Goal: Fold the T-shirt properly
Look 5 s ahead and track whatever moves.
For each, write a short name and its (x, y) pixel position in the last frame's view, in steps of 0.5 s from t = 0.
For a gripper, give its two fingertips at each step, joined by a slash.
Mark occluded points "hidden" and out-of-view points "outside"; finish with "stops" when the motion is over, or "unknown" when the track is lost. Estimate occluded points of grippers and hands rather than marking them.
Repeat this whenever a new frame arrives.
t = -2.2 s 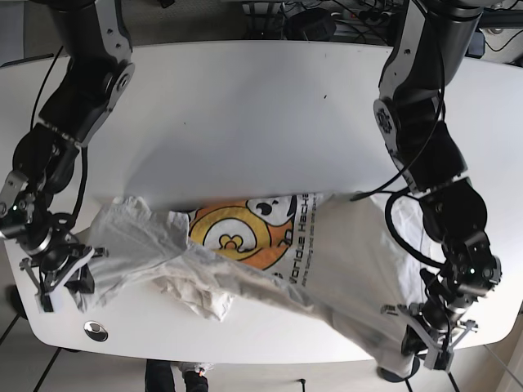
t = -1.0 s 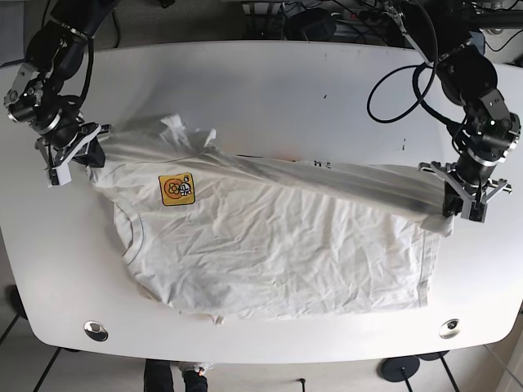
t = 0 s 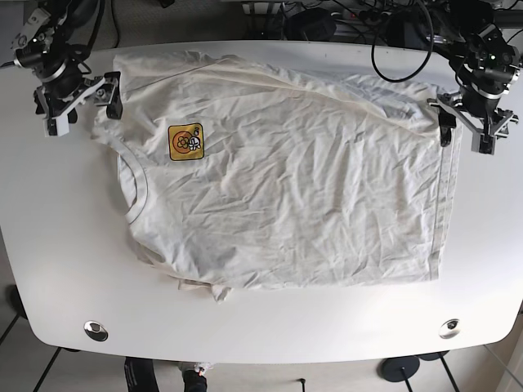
white printed T-shirt: (278, 173) (278, 173) (278, 173) (284, 163) (284, 160) (283, 152) (282, 140) (282, 137) (281, 141) (276, 146) (276, 146)
robot's left gripper: (475, 153)/(447, 149) (481, 204)/(457, 201) (478, 194)/(454, 191) (475, 188)/(453, 186) (443, 235)/(418, 241) (397, 245)/(396, 245) (422, 217)/(420, 217) stops
robot's right gripper: (116, 117)/(75, 119) (140, 239)/(106, 237) (159, 249)/(130, 241) (146, 206)/(142, 206) (149, 199)/(146, 199) (150, 200)/(147, 200) (157, 183)/(117, 192) (186, 234)/(152, 236) (183, 245)/(181, 245) (183, 331)/(155, 332) (136, 218)/(101, 218)

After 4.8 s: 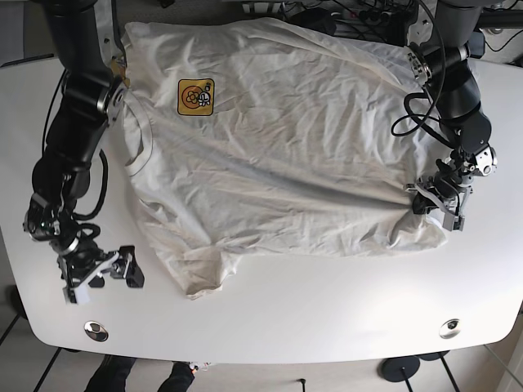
white printed T-shirt: (276, 146) (276, 146) (277, 146) (272, 176) (263, 227) (253, 277) (262, 264) (283, 210) (292, 185) stops
robot's left gripper: (422, 217)/(421, 217) (422, 217)/(422, 217) (422, 217)/(422, 217) (437, 225)/(436, 225) (438, 356)/(437, 356) (445, 383)/(443, 383) (438, 202)/(437, 202) (461, 146)/(460, 146) (514, 135)/(483, 130) (479, 109)/(455, 104) (459, 100)/(456, 100)
robot's right gripper: (142, 291)/(106, 290) (145, 180)/(115, 181) (157, 203)/(135, 200) (150, 193)/(149, 193) (105, 340)/(103, 340) outside (114, 159)/(113, 160) (113, 105)/(112, 106) (110, 100)/(108, 100) (149, 111)/(120, 117) (134, 112)/(129, 113)

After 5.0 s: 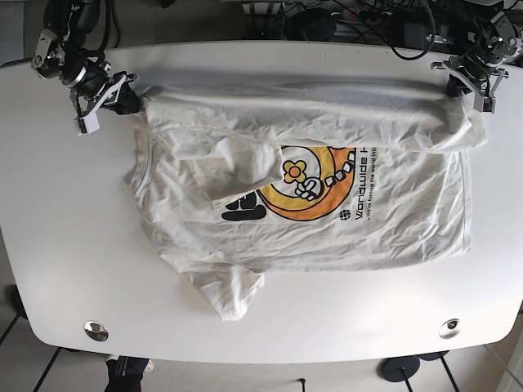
white printed T-shirt: (294, 182) (315, 165) (335, 149) (335, 147) (306, 142) (299, 140) (297, 145) (288, 152) (274, 159) stops
robot's left gripper: (459, 100)/(456, 100) (494, 91)/(491, 91) outside/(514, 95) outside outside/(513, 105) (487, 141)/(465, 137) (473, 169)/(453, 170) (446, 205)/(427, 203) (435, 228)/(414, 222) (464, 212)/(444, 214) (495, 220)/(472, 231)
robot's right gripper: (134, 112)/(129, 113) (112, 94)/(110, 95) (154, 81)/(120, 88) (194, 64)/(177, 69) (130, 80)/(127, 80) (140, 116)/(110, 125) (157, 182)/(150, 185) (151, 176)/(145, 178) (135, 194)/(129, 196) (147, 250)/(124, 245) (153, 231)/(152, 230)

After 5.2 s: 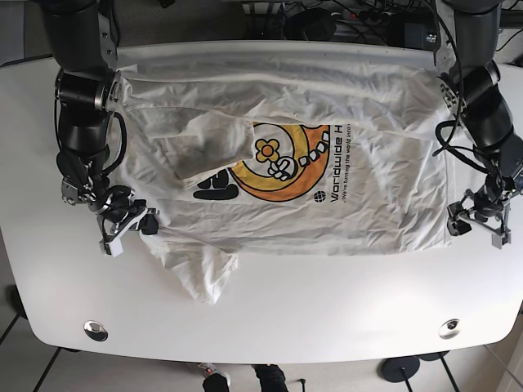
white printed T-shirt: (274, 160) (272, 161) (272, 159) (272, 142) (271, 121) (270, 114) (272, 114) (274, 111) stops
robot's left gripper: (480, 228)/(457, 238) (438, 236)/(419, 241) (436, 253)/(434, 253) (439, 218)/(438, 218) (454, 170)/(452, 170) (474, 191)/(449, 187) (443, 184)/(420, 180) (444, 157)/(422, 153) (448, 154)/(427, 151) (451, 158)/(429, 155) (447, 189)/(422, 183)
robot's right gripper: (153, 231)/(151, 231) (152, 232)/(150, 232) (137, 244)/(135, 244) (100, 188)/(98, 189) (100, 139)/(95, 139) (98, 169)/(59, 171) (150, 195)/(116, 201) (180, 186)/(162, 190) (128, 178)/(126, 179) (116, 104)/(111, 105) (147, 128)/(119, 135)

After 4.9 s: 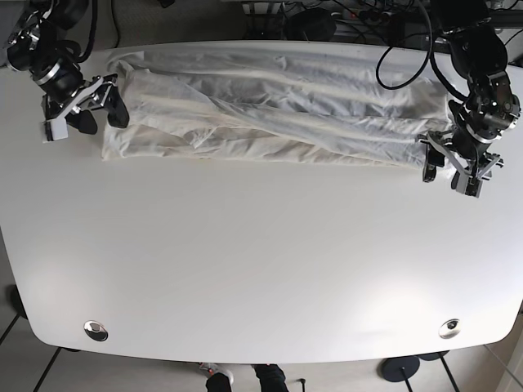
white printed T-shirt: (274, 108) (278, 115) (270, 153) (270, 153) (270, 153) (227, 154) (218, 156) (215, 159) (212, 161) (206, 165) (199, 168)
robot's left gripper: (453, 193)/(428, 186) (447, 156)/(426, 154) (470, 196)/(449, 195) (460, 153)/(436, 158) (423, 161)/(421, 160) (315, 168)/(313, 166) (263, 176)/(258, 173) (211, 202)/(189, 184) (312, 188)/(302, 184) (323, 166)/(319, 164) (330, 166)/(326, 164)
robot's right gripper: (129, 127)/(101, 132) (167, 113)/(158, 115) (151, 158)/(142, 160) (153, 159)/(144, 160) (154, 159)/(145, 160) (155, 159)/(145, 160) (155, 159)/(145, 160) (158, 159)/(149, 161) (152, 179)/(142, 182) (275, 172)/(266, 182) (193, 177)/(183, 183)

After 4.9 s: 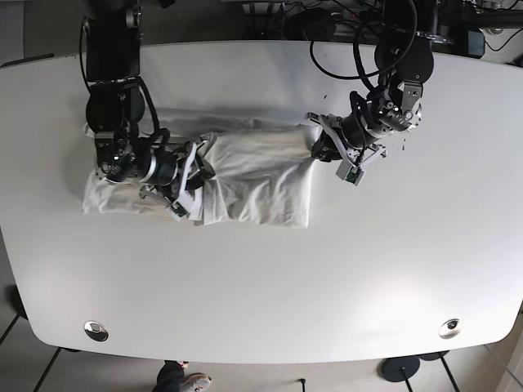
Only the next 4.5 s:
white printed T-shirt: (202, 167) (186, 169) (196, 172) (241, 172) (245, 171) (247, 172) (247, 175) (263, 178) (263, 177) (278, 177)
robot's left gripper: (325, 167)/(320, 165) (318, 189)/(313, 187) (259, 193)/(254, 191) (338, 180)/(334, 178) (346, 172)/(342, 171) (346, 172)/(342, 171) (312, 176)/(308, 176) (309, 177)/(305, 176) (313, 179)/(309, 179) (425, 177)/(421, 178)
robot's right gripper: (212, 175)/(203, 182) (156, 201)/(146, 205) (73, 180)/(63, 177) (121, 162)/(96, 156) (172, 170)/(142, 169) (173, 170)/(169, 170) (169, 191)/(163, 194) (281, 187)/(276, 191) (300, 169)/(272, 193) (326, 181)/(296, 211)

